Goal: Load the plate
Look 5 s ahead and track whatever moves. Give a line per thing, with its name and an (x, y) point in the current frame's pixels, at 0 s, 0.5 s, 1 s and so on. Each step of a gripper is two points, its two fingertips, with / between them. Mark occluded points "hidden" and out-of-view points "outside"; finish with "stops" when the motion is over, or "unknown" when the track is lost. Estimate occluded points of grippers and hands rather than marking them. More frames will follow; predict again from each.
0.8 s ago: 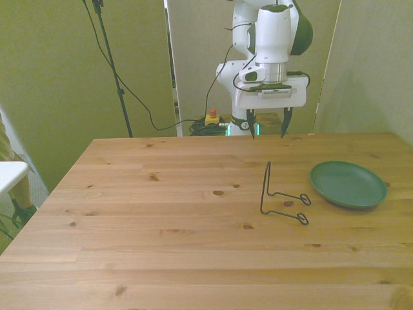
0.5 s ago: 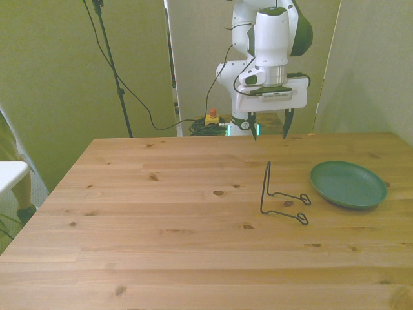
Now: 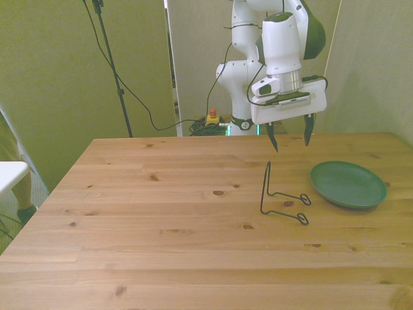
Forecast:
green plate: (348, 185) (348, 185) (348, 185) (348, 185) (348, 185) (350, 185) (349, 171) (344, 148) (340, 125) (318, 126) (296, 126)
robot gripper: (277, 152)/(307, 146) (292, 160)/(320, 151) (299, 168)/(328, 158) (307, 176)/(337, 165) (311, 180)/(338, 169) (313, 180)/(332, 173) (311, 166)/(324, 161) (308, 143)/(316, 140) (304, 120)/(307, 118) (287, 110)/(291, 110) (271, 101)/(274, 102)

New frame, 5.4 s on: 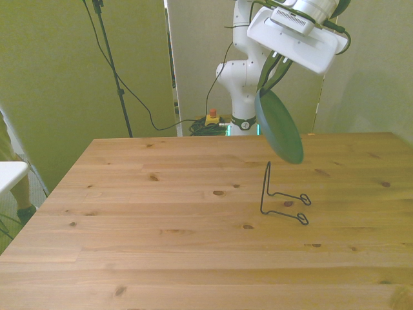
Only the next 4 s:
green plate: (279, 126) (282, 142) (286, 152) (290, 159) (290, 167) (290, 175) (288, 179) (288, 181) (284, 182)
robot gripper: (257, 93)/(261, 95) (265, 105)/(269, 106) (273, 113)/(277, 115) (282, 119)/(287, 121) (285, 127)/(290, 128) (287, 135)/(292, 136) (285, 139)/(291, 141) (284, 141)/(291, 143) (281, 138)/(288, 146)

